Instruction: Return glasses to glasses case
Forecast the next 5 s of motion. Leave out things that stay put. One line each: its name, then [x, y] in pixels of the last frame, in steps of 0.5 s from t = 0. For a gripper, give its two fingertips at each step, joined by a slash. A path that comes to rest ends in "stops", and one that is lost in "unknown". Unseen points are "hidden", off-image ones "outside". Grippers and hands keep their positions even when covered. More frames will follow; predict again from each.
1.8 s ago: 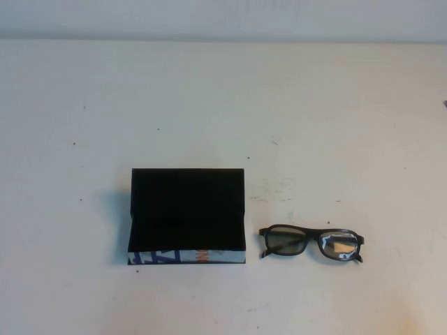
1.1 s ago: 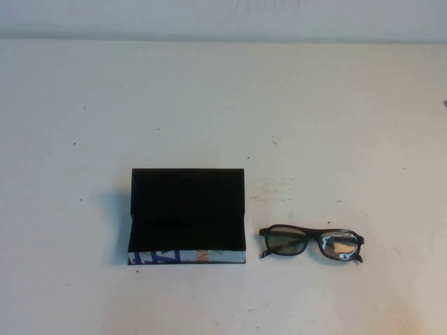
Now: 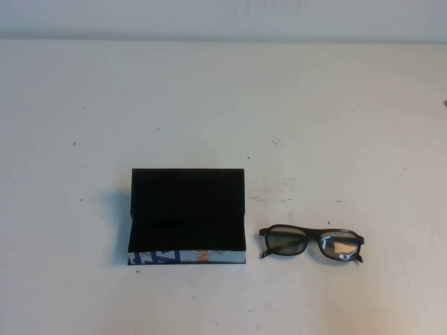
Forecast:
black-framed glasses: [312, 243] [312, 243] [312, 243] [312, 243] [312, 243] [312, 243] [312, 243] [307, 236] [301, 228] [295, 219] [213, 232]
robot's right gripper: outside [438, 283]/[438, 283] [345, 249]/[345, 248] [322, 258]/[322, 234] [315, 251]/[313, 227] [312, 246]/[310, 220] [313, 253]/[310, 227] [314, 259]/[310, 235] [316, 258]/[315, 250] [311, 228]/[311, 224] [211, 231]/[211, 227]

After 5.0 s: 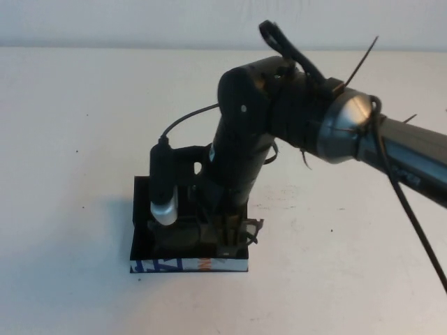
black-framed glasses: [205, 233] [195, 237] [190, 240] [190, 240] [190, 239] [189, 234] stops
robot's left gripper: outside outside outside outside outside outside outside [36, 279]/[36, 279] [138, 290]/[138, 290] [161, 279]/[161, 279] [159, 267]/[159, 267]
robot's right gripper: [206, 231]/[205, 227] [187, 235]/[186, 231] [188, 244]/[188, 241] [191, 248]/[189, 234] [184, 196]/[185, 176] [190, 167]/[190, 167] [191, 167]/[191, 167] [212, 164]/[212, 164] [215, 160]/[215, 160] [212, 143]/[212, 143] [205, 149]/[205, 149]

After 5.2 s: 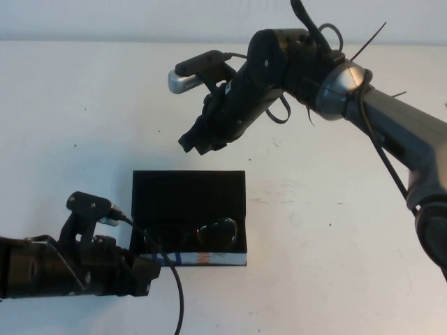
black-framed glasses: [189, 234] [191, 242] [191, 243] [193, 239] hidden hidden hidden hidden hidden hidden hidden
black glasses case: [187, 217] [189, 223] [190, 224] [193, 222] [189, 231] [187, 235] stops
robot's left gripper: [158, 266]/[158, 266] [156, 263]/[156, 263] [157, 269]/[157, 269] [163, 255]/[163, 255] [163, 255]/[163, 255] [162, 251]/[162, 251] [149, 212]/[149, 212] outside outside outside outside
robot's right gripper: [199, 148]/[199, 148] [201, 178]/[201, 178] [202, 186]/[202, 186] [198, 187]/[198, 187] [157, 201]/[157, 201] [163, 236]/[163, 236] [188, 178]/[188, 178] [266, 168]/[266, 168] [402, 249]/[402, 249] outside outside

